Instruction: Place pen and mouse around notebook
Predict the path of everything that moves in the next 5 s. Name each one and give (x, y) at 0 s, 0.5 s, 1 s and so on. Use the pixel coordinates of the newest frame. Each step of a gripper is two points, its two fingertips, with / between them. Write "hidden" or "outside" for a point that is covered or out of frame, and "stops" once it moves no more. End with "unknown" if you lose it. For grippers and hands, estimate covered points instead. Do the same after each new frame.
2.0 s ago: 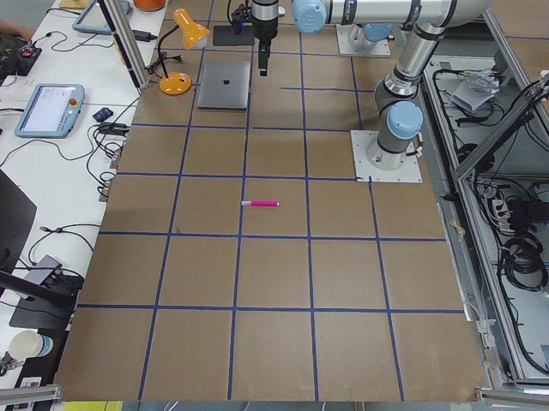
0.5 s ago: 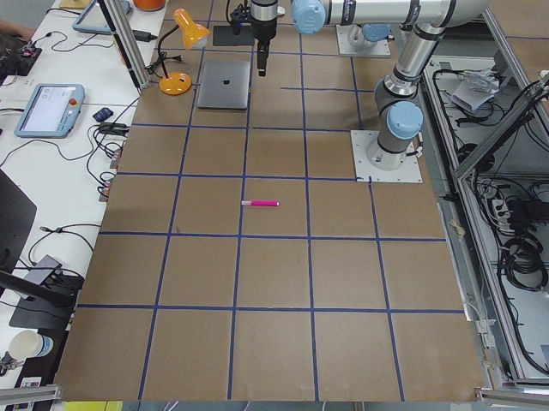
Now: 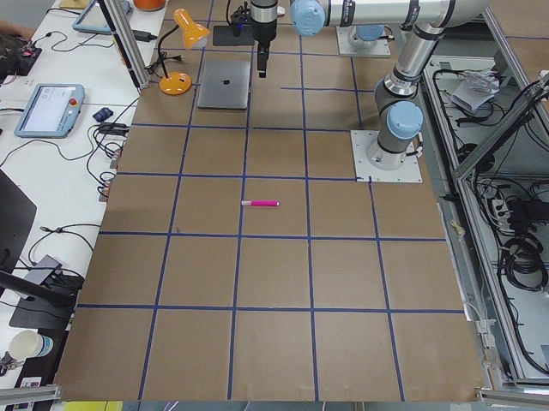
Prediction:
pink pen: (260, 203) (260, 203) (260, 203) (260, 203) (260, 203) (260, 203) (260, 203) (260, 205) (261, 207) (254, 201) (247, 182)
white computer mouse: (274, 10) hidden hidden hidden hidden (274, 10) (274, 10) (274, 10) (274, 10) (271, 6) (262, 9)
robot's left gripper: (263, 78)/(265, 61) (261, 92)/(262, 74) (260, 134)/(261, 113) (262, 172)/(263, 150) (266, 200)/(264, 178) (265, 213)/(263, 191) (265, 216)/(263, 195) (264, 216)/(262, 199) (263, 210)/(263, 206) (259, 207)/(258, 203) (245, 180)/(244, 176)
robot's right gripper: outside outside outside outside outside (273, 4)/outside (273, 11)/(274, 2) (275, 15)/(276, 6) (275, 16)/(276, 8) (274, 13)/(274, 7) (261, 7)/(261, 1)

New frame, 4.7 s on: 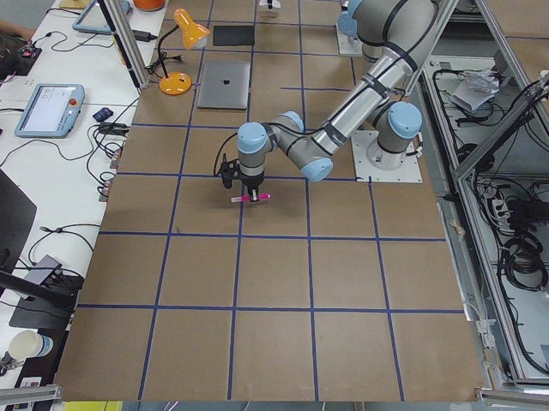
pink pen: (250, 198) (245, 168) (239, 138) (247, 116) (258, 94) (264, 86) (267, 84) stops
white computer mouse: (269, 3) (256, 13) (242, 23) (239, 27) (238, 30) (238, 31) (238, 31) (238, 31) (238, 31) hidden hidden
robot's left gripper: (252, 199)/(252, 195) (243, 163)/(242, 160) (245, 136)/(242, 134) (250, 110)/(247, 107) (261, 90)/(258, 89) (269, 85)/(265, 84) (270, 84)/(267, 83) (271, 84)/(268, 83) (273, 84)/(266, 82) (272, 81)/(258, 74) (259, 87)/(245, 74)
robot's right gripper: (270, 9)/(270, 3) (253, 12)/(253, 5) (242, 29)/(242, 23) (238, 33)/(239, 27) (238, 34)/(239, 24) (234, 25)/(234, 15) outside outside outside outside outside

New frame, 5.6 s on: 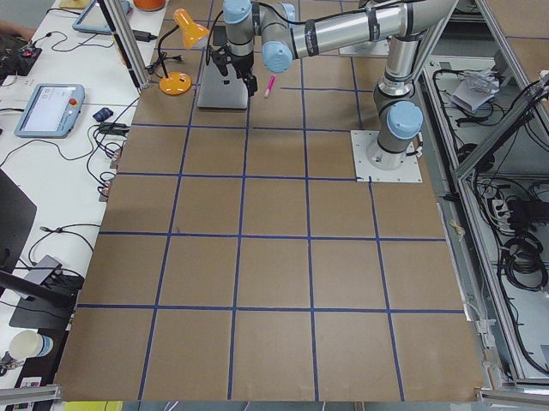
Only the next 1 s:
robot's left gripper: (251, 96)/(240, 80) (253, 92)/(251, 74) (264, 90)/(263, 74)

